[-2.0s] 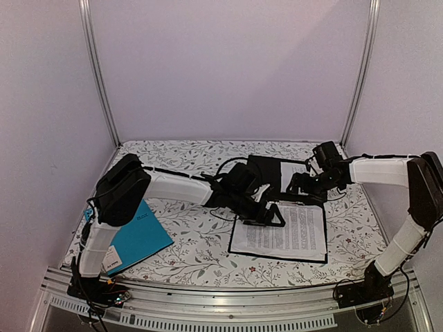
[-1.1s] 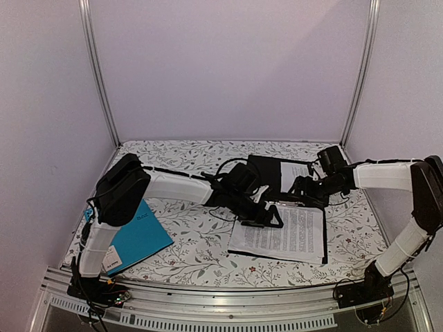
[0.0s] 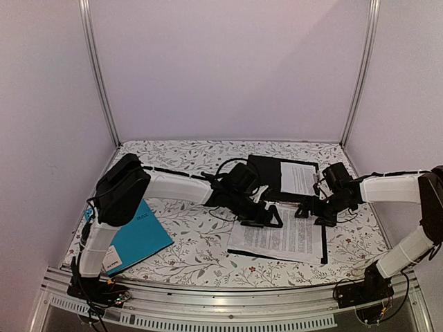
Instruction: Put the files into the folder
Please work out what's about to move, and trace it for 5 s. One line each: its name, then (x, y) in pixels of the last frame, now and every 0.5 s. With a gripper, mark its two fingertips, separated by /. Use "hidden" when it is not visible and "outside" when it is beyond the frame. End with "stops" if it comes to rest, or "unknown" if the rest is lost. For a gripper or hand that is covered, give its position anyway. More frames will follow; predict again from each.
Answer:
robot's right gripper: (296, 215)/(315, 222) (294, 212)/(314, 219) (295, 209)/(314, 216) (291, 192)/(310, 199) (288, 195)/(307, 203) (286, 196)/(305, 204) (287, 194)/(305, 201) (287, 194)/(306, 201) (289, 196)/(308, 203) stops

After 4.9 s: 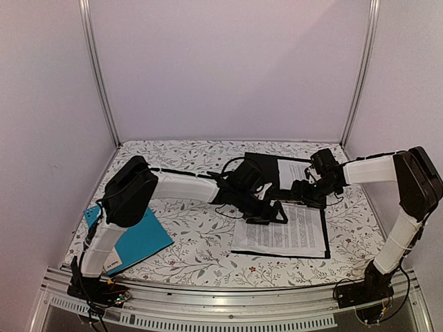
robot's left gripper: (269, 223)/(286, 222) (269, 223)/(287, 222) (270, 223)/(287, 222) (270, 223)/(287, 222) (269, 223)/(287, 222) (268, 223)/(286, 221) (267, 222)/(285, 220) (267, 222)/(285, 220) (267, 222)/(285, 220) (267, 221)/(285, 219) (259, 212)/(277, 210)
robot's right gripper: (288, 198)/(307, 205) (286, 196)/(305, 203) (285, 196)/(303, 203) (285, 192)/(302, 200) (282, 187)/(300, 195) (277, 185)/(295, 192) (275, 189)/(293, 196) (278, 197)/(297, 204) stops

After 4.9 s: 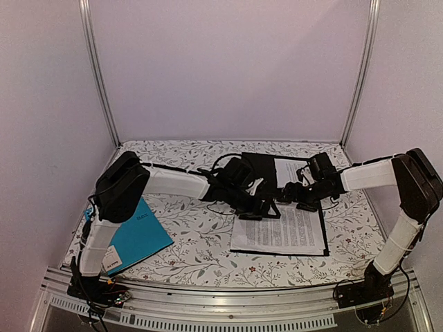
robot's left gripper: (261, 218)/(279, 216) (257, 204)/(274, 202) (260, 186)/(277, 184) (260, 192)/(274, 190) (266, 191)/(279, 188) (270, 187)/(282, 184) (271, 186)/(280, 185) (270, 188)/(276, 187) (268, 191)/(272, 190) (267, 191)/(270, 190) (265, 189)/(268, 188)

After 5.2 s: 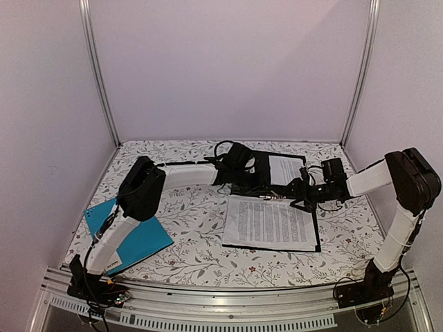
black clip folder: (271, 202) (270, 201) (266, 203) (257, 211) (247, 221) (244, 223) stops
printed white paper sheets: (269, 223) (269, 223) (264, 225) (252, 234) (240, 245) (237, 249) (235, 249) (233, 249) (231, 248) stops
robot's left gripper: (267, 189)/(269, 188) (266, 190)/(266, 190) (264, 190)/(264, 190) (253, 199)/(254, 199) (244, 212)/(245, 212) (244, 214)/(244, 214) (244, 214)/(244, 214) (242, 214)/(243, 214) (243, 211)/(244, 211) (246, 208)/(249, 207) (247, 205)/(250, 204)
robot's right gripper: (281, 193)/(292, 204) (281, 193)/(292, 204) (281, 193)/(293, 203) (275, 187)/(287, 192) (257, 212)/(269, 206) (254, 226)/(262, 218) (254, 225)/(258, 220) stops

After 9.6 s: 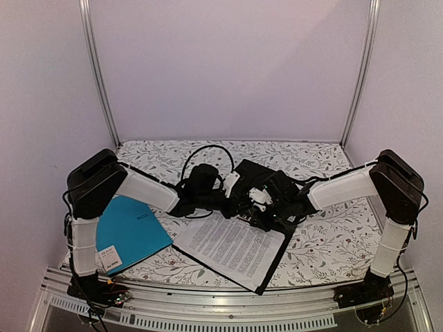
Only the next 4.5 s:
printed white paper sheets: (230, 246) (230, 246) (229, 247) (228, 247) (225, 247) (222, 247) stops
robot's left gripper: (249, 203)/(252, 206) (250, 204)/(251, 205) (247, 204)/(247, 204) (239, 207)/(239, 207) (233, 210)/(233, 210) stops

